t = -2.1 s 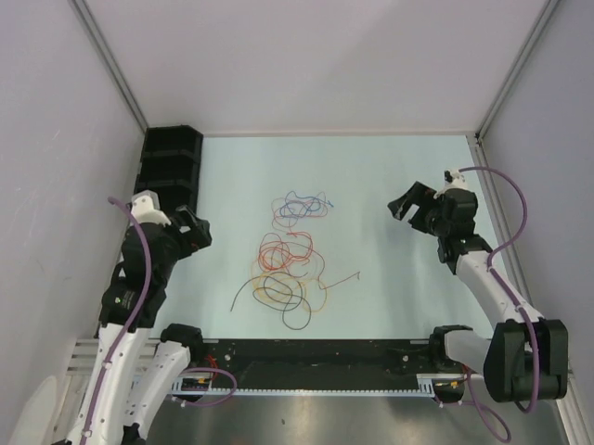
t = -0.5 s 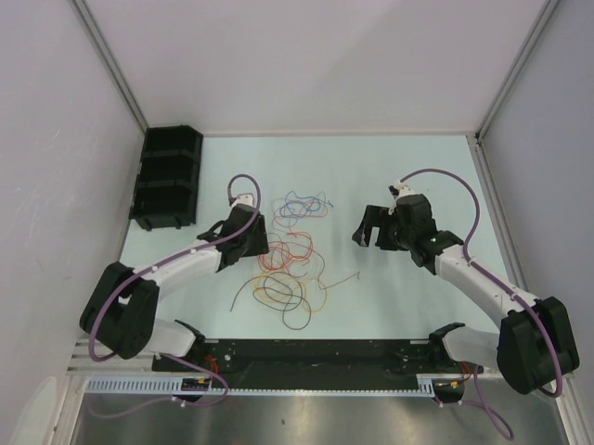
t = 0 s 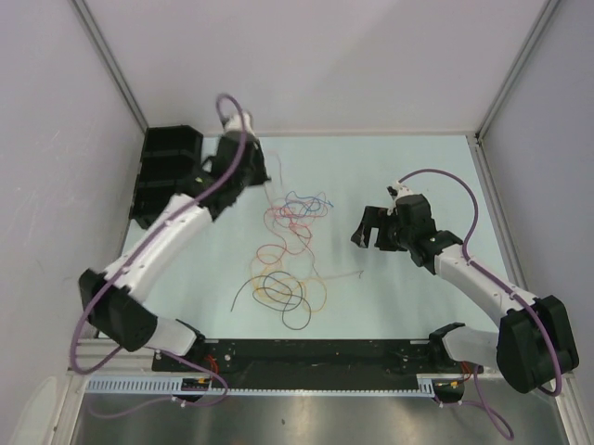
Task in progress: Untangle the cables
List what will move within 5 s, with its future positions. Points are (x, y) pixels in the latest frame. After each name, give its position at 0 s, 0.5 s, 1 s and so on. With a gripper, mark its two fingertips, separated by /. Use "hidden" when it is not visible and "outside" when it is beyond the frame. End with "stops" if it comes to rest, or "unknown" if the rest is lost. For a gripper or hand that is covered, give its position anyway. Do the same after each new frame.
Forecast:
red cable: (295, 225) (211, 142) (235, 150) (228, 157) (219, 163) (230, 165) (267, 189) (274, 188) (279, 180) (296, 172) (297, 190)
orange cable: (283, 232) (265, 216) (242, 248) (240, 249) (240, 249) (257, 244) (301, 275) (292, 267) stops
robot's left gripper: (264, 168)/(264, 168) (172, 73)/(172, 73) (206, 92)/(206, 92) (194, 108)/(194, 108) (186, 116)/(186, 116) (198, 147)/(198, 147) (246, 192)/(249, 192) (255, 237)/(282, 240) (248, 240)/(278, 242) (186, 227)/(208, 226) (252, 199)/(282, 212)
robot's right gripper: (353, 238)/(379, 240) (351, 231)/(376, 233) (311, 240)/(328, 228) (255, 245)/(271, 227) (238, 245)/(238, 245) (237, 161)/(237, 161) (264, 156)/(264, 156) (276, 155)/(276, 155) (284, 143)/(284, 143) (329, 143)/(329, 143) (309, 172)/(309, 172)

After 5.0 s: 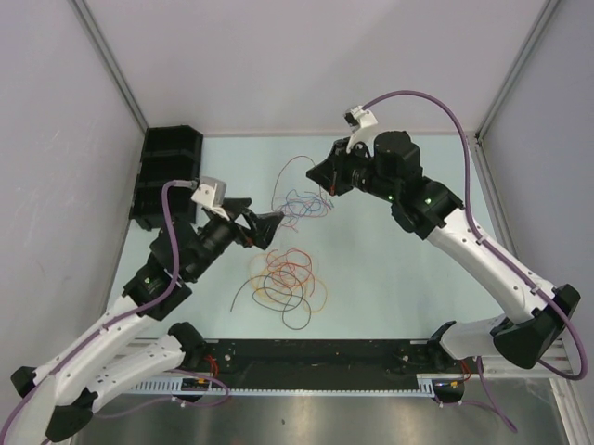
red cable: (297, 190) (298, 196) (294, 200) (267, 166) (239, 127) (211, 101) (192, 105) (188, 113) (184, 123) (183, 129) (176, 129)
robot's left gripper: (252, 199)/(282, 212) (272, 179)/(284, 186) (297, 182)/(297, 182) (253, 128)/(253, 128) (218, 81)/(218, 81) (189, 49)/(189, 49) (159, 48)/(159, 48) (143, 53)/(143, 53) (139, 64)/(139, 64) (148, 89)/(148, 89) (141, 110)/(141, 110)
robot's right gripper: (309, 172)/(309, 172) (304, 179)/(304, 179) (308, 178)/(308, 178) (300, 184)/(322, 176) (315, 214)/(339, 209) (313, 234)/(333, 229) (312, 234)/(330, 232) (307, 243)/(325, 242) (302, 246)/(318, 245) stops

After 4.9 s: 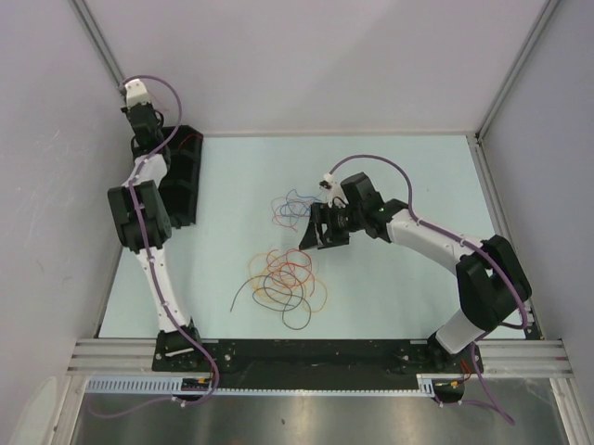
orange cable: (291, 269) (291, 269) (291, 269) (291, 269) (291, 269) (291, 269) (291, 269) (291, 269) (291, 269) (292, 263) (293, 207)
robot's left gripper: (138, 105)/(138, 105) (139, 119)/(139, 119) (136, 114)/(136, 114) (144, 118)/(144, 118) (143, 118)/(167, 108) (159, 118)/(182, 104) (236, 204)/(260, 197) (271, 236)/(292, 241) (280, 254)/(295, 260) (288, 257)/(289, 258) (293, 182)/(293, 182)
robot's right gripper: (300, 247)/(316, 247) (297, 252)/(313, 251) (295, 258)/(312, 255) (295, 259)/(312, 256) (295, 259)/(312, 256) (299, 253)/(318, 250) (319, 241)/(341, 240) (334, 248)/(358, 247) (339, 253)/(363, 252) (336, 254)/(361, 253) (335, 253)/(359, 252)

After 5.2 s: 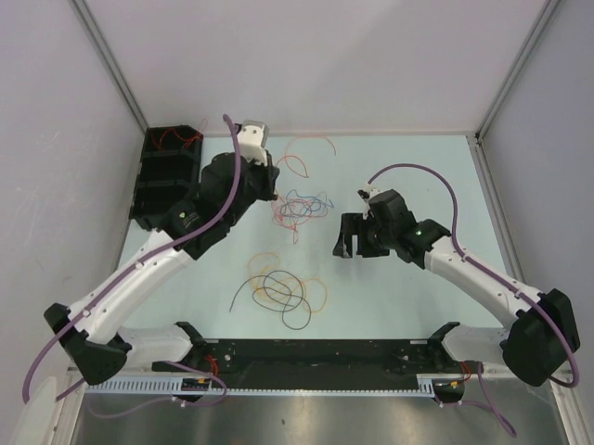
orange cable: (294, 184) (270, 165) (234, 147) (204, 137) (189, 127) (167, 123) (144, 137) (132, 122) (123, 113) stops
robot's left gripper: (279, 170)/(279, 170) (273, 163)/(273, 163) (218, 99)/(218, 99) (177, 76)/(177, 76) (155, 55)/(155, 55) (117, 47)/(117, 47) (88, 51)/(88, 51) (77, 38)/(77, 38) (49, 29)/(49, 29) (65, 39)/(65, 39) (74, 63)/(74, 63)
robot's right gripper: (335, 251)/(359, 250) (329, 243)/(351, 241) (331, 247)/(352, 245) (330, 261)/(350, 259) (329, 263)/(348, 261) (328, 265)/(347, 263) (325, 266)/(343, 264) (321, 266)/(340, 265) (318, 272)/(337, 269) (320, 275)/(339, 272) (320, 277)/(339, 274)

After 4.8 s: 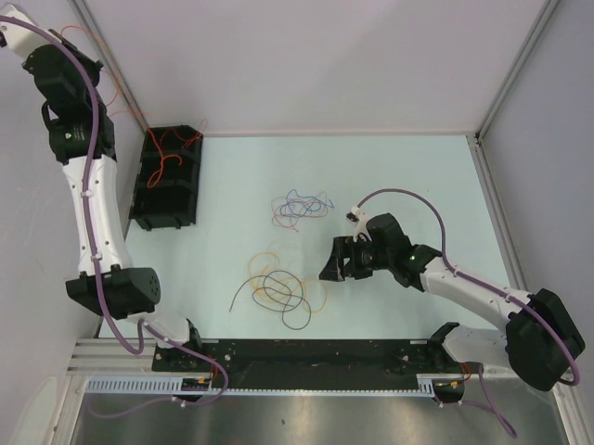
orange cable: (127, 111) (125, 120) (124, 129) (124, 138) (144, 162) (153, 179) (161, 189) (163, 192) (163, 195) (164, 201) hidden
robot's left gripper: (69, 45)/(69, 45) (60, 67)/(60, 67) (49, 56)/(49, 56) (61, 71)/(61, 71) (93, 126)/(93, 126) (111, 155)/(111, 155) (131, 174)/(131, 174) (139, 176)/(139, 176) (137, 183)/(139, 181) (110, 162)/(136, 144) (223, 185)/(249, 182)

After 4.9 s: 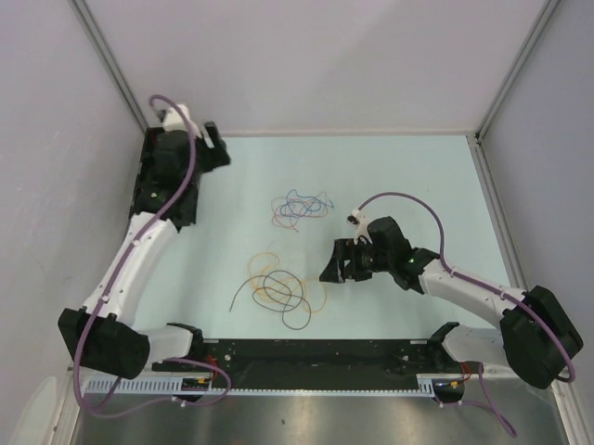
yellow cable: (284, 286) (284, 286) (284, 286) (285, 286) (286, 285) (294, 255) (302, 248) (307, 265) (313, 262) stops
dark brown cable: (278, 295) (278, 295) (278, 295) (278, 295) (280, 293) (291, 286) (298, 282) stops
robot's left gripper: (193, 150)/(222, 143) (246, 256)/(267, 258) (242, 275)/(259, 273) (249, 275)/(259, 274) (262, 268)/(262, 268) (263, 257)/(263, 257) (271, 229)/(271, 229) (269, 247)/(269, 247) stops
robot's right gripper: (320, 278)/(338, 275) (320, 284)/(340, 283) (312, 286)/(332, 285) (307, 289)/(327, 288) (304, 292)/(318, 291) (310, 280)/(310, 280) (327, 229)/(352, 227) (303, 283)/(329, 277) (285, 297)/(309, 292) (282, 293)/(304, 287) (287, 291)/(307, 284)

